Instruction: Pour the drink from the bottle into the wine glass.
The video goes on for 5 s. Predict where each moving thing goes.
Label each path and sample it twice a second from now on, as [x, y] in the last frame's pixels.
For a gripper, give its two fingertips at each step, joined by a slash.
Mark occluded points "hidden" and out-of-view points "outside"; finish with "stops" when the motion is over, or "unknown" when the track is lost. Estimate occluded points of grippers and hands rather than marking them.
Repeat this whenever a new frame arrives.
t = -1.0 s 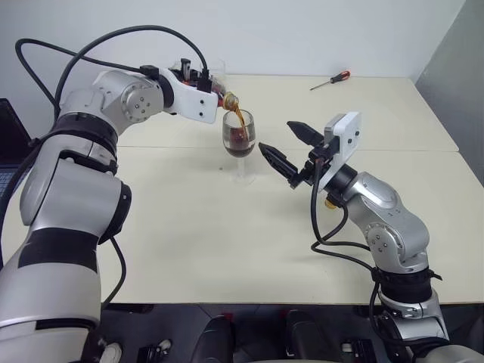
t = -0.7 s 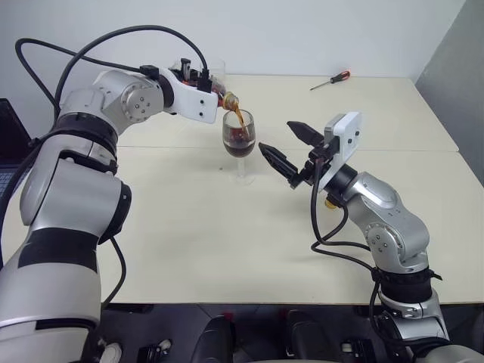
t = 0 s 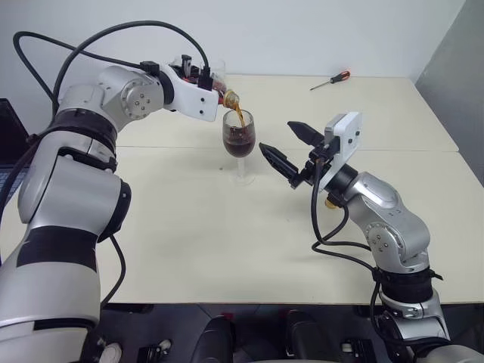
plastic cola bottle: [200, 82] [200, 80] [198, 78] [198, 76] [201, 70] [174, 84] [132, 111] [123, 124] [114, 137] [120, 146] [127, 154]
left gripper: [206, 69]/[196, 94] [204, 67]/[196, 93] [201, 65]/[197, 91] [194, 63]/[202, 88] [190, 61]/[212, 79] [160, 80]/[188, 88] [118, 109]/[147, 109] [109, 123]/[138, 120] [99, 136]/[129, 132] [104, 142]/[134, 138] [110, 147]/[140, 142]
right gripper: [259, 143]/[287, 123] [259, 143]/[287, 123] [259, 143]/[287, 123] [259, 143]/[287, 123] [257, 147]/[285, 126] [249, 166]/[274, 138] [241, 187]/[263, 154] [243, 195]/[265, 164] [245, 202]/[267, 173] stops

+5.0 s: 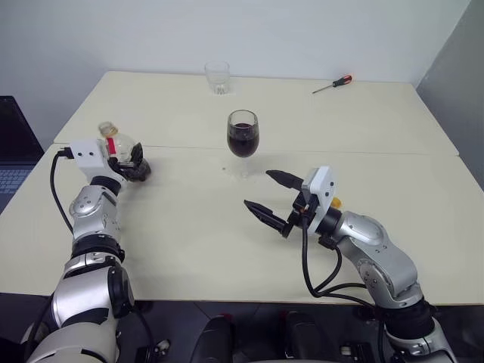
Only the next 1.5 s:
left gripper: [110, 147]/[140, 142] [107, 147]/[141, 144] [109, 167]/[144, 167] [157, 216]/[189, 211]
right gripper: [244, 200]/[265, 172] [244, 200]/[265, 172] [261, 201]/[284, 176] [306, 210]/[334, 196]

